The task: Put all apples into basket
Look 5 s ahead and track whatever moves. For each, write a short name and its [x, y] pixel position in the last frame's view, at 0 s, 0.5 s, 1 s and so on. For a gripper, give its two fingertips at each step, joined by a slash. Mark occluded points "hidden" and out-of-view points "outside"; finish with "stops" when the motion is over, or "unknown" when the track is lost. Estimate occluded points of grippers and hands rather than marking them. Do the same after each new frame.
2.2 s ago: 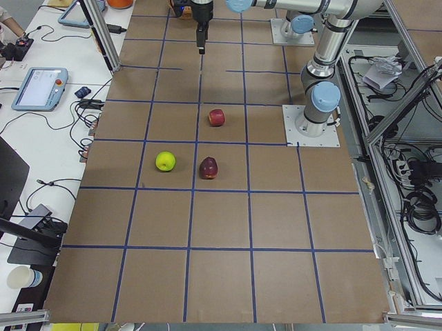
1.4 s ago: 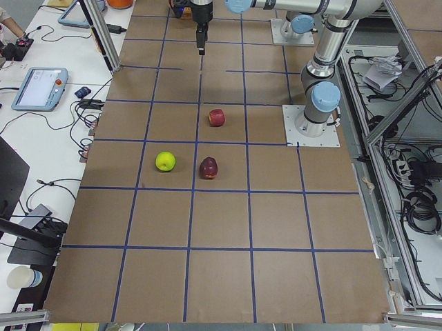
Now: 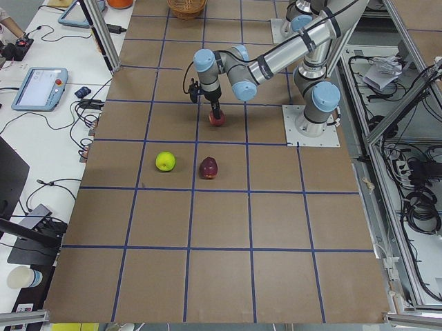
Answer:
red apple: [217, 118] [217, 118] [217, 118] [212, 100] [205, 78] [200, 61] [198, 62] stops
robot's left gripper: [218, 119]/[216, 104] [218, 122]/[215, 107] [218, 125]/[216, 111] [213, 120]/[212, 108] [204, 87]/[203, 75] [202, 65]/[200, 54] [199, 66]/[197, 55] [195, 63]/[192, 50] [188, 77]/[188, 63] [194, 125]/[194, 110] [201, 158]/[202, 140]
robot's right gripper: outside outside outside outside outside outside outside outside outside [191, 27]/[192, 17] [188, 51]/[188, 41]

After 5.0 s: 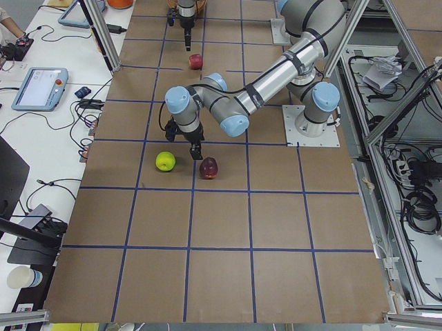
dark red apple: [209, 168] [209, 168] [209, 168] [210, 167] [209, 160] [207, 150] [201, 117] [199, 86] [198, 61] stops
robot's left gripper: [201, 158]/[202, 140] [204, 173]/[205, 155] [205, 174]/[206, 156] [208, 175]/[209, 157] [209, 174]/[210, 157] [204, 160]/[207, 144] [194, 111]/[196, 97] [195, 73]/[193, 60] [198, 67]/[196, 56] [196, 65]/[194, 52] [185, 67]/[184, 54]
robot's right gripper: [188, 51]/[188, 42] [194, 58]/[194, 49] [196, 63]/[195, 54] [197, 67]/[196, 59] [194, 51]/[194, 43] [192, 5]/outside outside outside outside outside [184, 5]/outside

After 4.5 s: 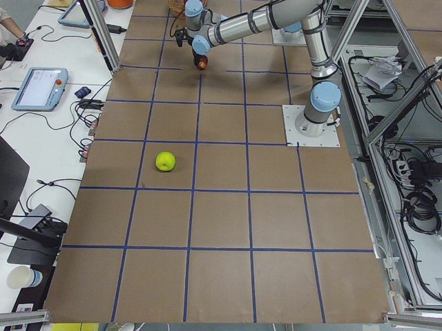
dark red apple: [200, 62] [200, 62] hidden hidden [200, 62] [200, 62] [200, 62] [200, 62] [199, 56] [197, 46] [193, 5]
green apple: [165, 161] [165, 161] [165, 161] [165, 161] [165, 161] [165, 161] [165, 161] [165, 161] [165, 145] [166, 122] [179, 85]
robot's left gripper: [197, 65]/[194, 53] [186, 66]/[185, 53] [179, 101]/[179, 87] [176, 144]/[177, 129] [169, 157]/[172, 143] [165, 163]/[170, 150] [166, 165]/[171, 152] [164, 167]/[169, 154] [166, 163]/[170, 152] [164, 128]/[170, 118] [179, 92]/[181, 80]
robot's right gripper: outside [184, 4]/outside [185, 21]/[186, 12] [192, 41]/[192, 32] [195, 54]/[194, 45] [198, 60]/[196, 51] [197, 64]/[195, 55] [198, 67]/[196, 58] [200, 68]/[198, 60] [195, 55]/[193, 47] [184, 6]/outside

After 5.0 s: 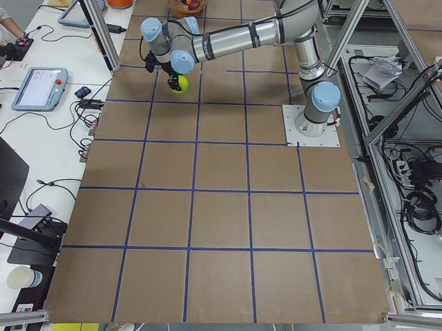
green apple: [180, 84] [190, 66] [195, 62] stops
robot's left gripper: [180, 91]/[181, 79] [192, 63]/[193, 52] [195, 68]/[197, 58] [196, 69]/[198, 59] [189, 59]/[191, 47] [186, 54]/[189, 41] [195, 55]/[198, 41] [199, 59]/[201, 44] stops
robot's right gripper: [184, 5]/outside outside outside outside outside outside [181, 10]/[182, 2] [184, 40]/[185, 31] [186, 56]/[185, 48] [190, 63]/[190, 55] [192, 64]/[192, 56]

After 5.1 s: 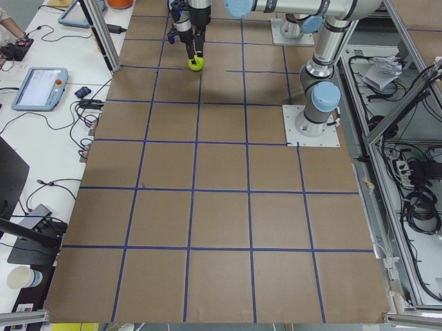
robot's right gripper: [194, 65]/[193, 57] [196, 66]/[196, 59] [191, 49]/[192, 43] [182, 3]/outside outside outside outside outside outside outside outside

